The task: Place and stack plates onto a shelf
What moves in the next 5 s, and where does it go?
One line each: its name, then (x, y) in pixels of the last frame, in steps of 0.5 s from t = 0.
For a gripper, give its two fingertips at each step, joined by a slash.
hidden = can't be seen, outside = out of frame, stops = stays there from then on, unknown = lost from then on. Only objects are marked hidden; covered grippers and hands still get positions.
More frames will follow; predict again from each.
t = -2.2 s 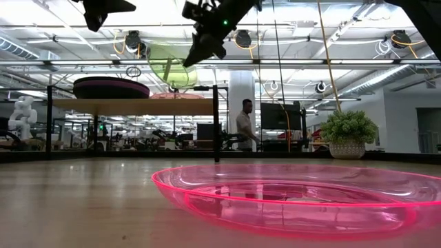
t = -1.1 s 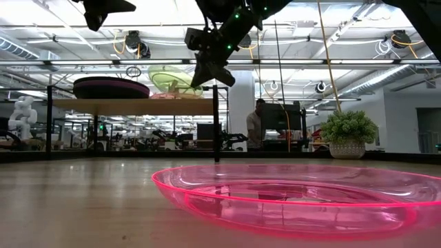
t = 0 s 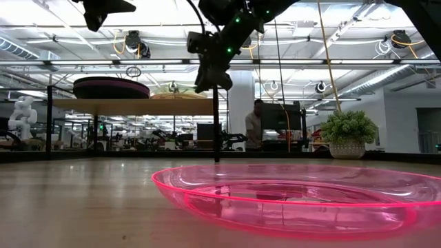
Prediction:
robot's left gripper: (136, 9)/outside (136, 9)/outside (134, 8)/outside (129, 12)/outside (116, 9)/outside (119, 21)/(116, 2) (129, 15)/outside (131, 15)/outside (132, 21)/(132, 1) (131, 22)/(132, 2) (135, 30)/(136, 12)
robot's right gripper: (199, 93)/(197, 87) (200, 86)/(200, 80) (206, 57)/(210, 56) (239, 25)/(244, 35) (315, 11)/(310, 25) (412, 40)/(390, 55) outside outside outside outside outside

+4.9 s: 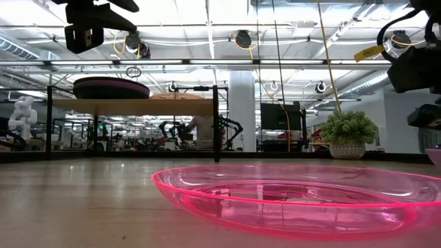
purple plate: (440, 158) (435, 129) (335, 66) (267, 31) (250, 37) (233, 42) (229, 42) (222, 35) (207, 25) (193, 23) (174, 26)
robot's left gripper: (134, 29)/(136, 10) (138, 34)/(140, 18) (147, 41)/(150, 4) (177, 10)/outside (182, 23)/(190, 5) (187, 45)/(197, 35) (193, 41)/(196, 38) (188, 37)/(190, 35) (172, 26)/(174, 24) (164, 27)/(164, 27) (149, 30)/(150, 29)
robot's right gripper: outside outside (393, 75)/(393, 75) (297, 57)/(297, 57) (277, 59)/(277, 59) (268, 54)/(268, 54) (268, 55)/(268, 55) (256, 50)/(265, 61) (250, 41)/(262, 64) (251, 37)/(261, 60) (253, 36)/(260, 60)

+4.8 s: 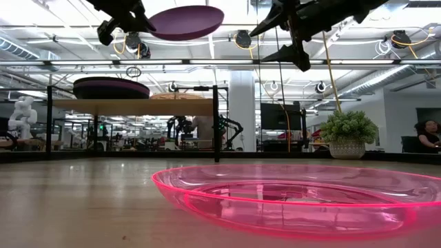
purple plate: (185, 23) (158, 30) (144, 40) (130, 49) (116, 52) (115, 72) (116, 78) (115, 76) (115, 82) stops
robot's left gripper: (156, 29)/(157, 29) (130, 31)/(131, 31) (114, 41)/(115, 40) (100, 49)/(100, 48) (80, 40)/(81, 40) (83, 65)/(84, 65) (82, 71)/(86, 70) (80, 72)/(93, 68) (75, 69)/(95, 61) (119, 56)/(127, 48) (127, 44)/(131, 36)
robot's right gripper: (251, 36)/(260, 60) (256, 31)/(260, 56) (257, 30)/(261, 54) (258, 30)/(260, 54) (257, 35)/(261, 57) (257, 36)/(261, 57) (257, 36)/(261, 57) (257, 36)/(261, 57) (257, 36)/(261, 57) (257, 37)/(262, 59) (269, 18)/(276, 51)

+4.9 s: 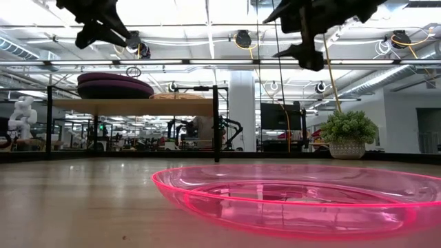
translucent pink plate: (303, 198) (303, 198) (303, 198) (303, 198) (303, 198) (303, 198) (294, 174) (271, 99) (253, 51) (242, 31) (231, 10)
robot's left gripper: (127, 46)/(131, 39) (126, 35)/(128, 26) (110, 29)/(109, 18) (102, 23)/(99, 10) (99, 21)/(96, 9) (101, 23)/(98, 12) (103, 25)/(101, 14) (104, 28)/(104, 18) (105, 30)/(105, 21) (106, 33)/(107, 25) (106, 33)/(107, 24)
robot's right gripper: (265, 25)/(272, 56) (305, 26)/(323, 64) (337, 73)/(367, 109) (342, 115)/(371, 144) (352, 154)/(377, 177) (359, 172)/(370, 183) (363, 168)/(364, 169) (314, 105)/(314, 105) (308, 81)/(308, 81) (274, 44)/(274, 44) (260, 25)/(260, 25)

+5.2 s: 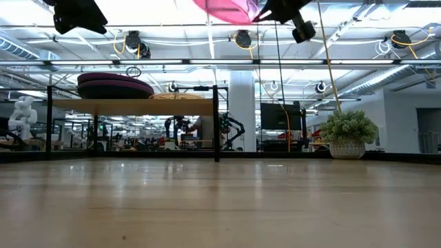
translucent pink plate: (226, 2) (218, 0) (198, 6) (186, 44) (184, 62) (184, 72) (184, 83) (182, 92) stops
robot's left gripper: (106, 33)/(107, 24) (107, 32)/(107, 23) (109, 30)/(109, 21) (109, 30)/(109, 21) (109, 30)/(109, 21) (109, 30)/(109, 21) (109, 30)/(109, 21) (109, 30)/(109, 21) (109, 30)/(110, 22) (110, 31)/(111, 22) (113, 26)/(113, 18)
robot's right gripper: (255, 23)/(255, 23) (243, 9)/(243, 9) (223, 12)/(223, 12) (208, 52)/(208, 52) (210, 79)/(210, 79) (210, 85)/(210, 85) (209, 85)/(209, 85) (210, 95)/(210, 95) (210, 95)/(210, 95) (207, 92)/(211, 95) (208, 66)/(211, 71)

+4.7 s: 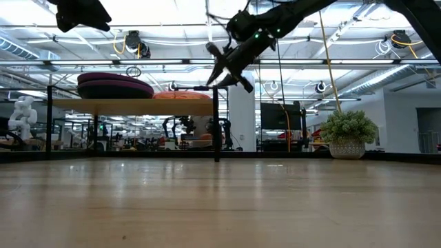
robot's left gripper: (110, 31)/(111, 22) (114, 23)/(114, 15) outside outside (96, 12)/(96, 12) (85, 27)/(85, 27) (80, 33)/(80, 33) (86, 34)/(86, 34) (87, 45)/(87, 45) (90, 48)/(90, 48) (95, 51)/(95, 51)
robot's right gripper: (208, 87)/(212, 91) (207, 53)/(209, 57) (215, 17)/(215, 17) (240, 2)/(240, 2) (282, 57)/(282, 57) (301, 87)/(301, 87) (313, 93)/(313, 93) (317, 90)/(317, 90) (323, 87)/(323, 87) (334, 92)/(334, 92) (346, 82)/(346, 82)

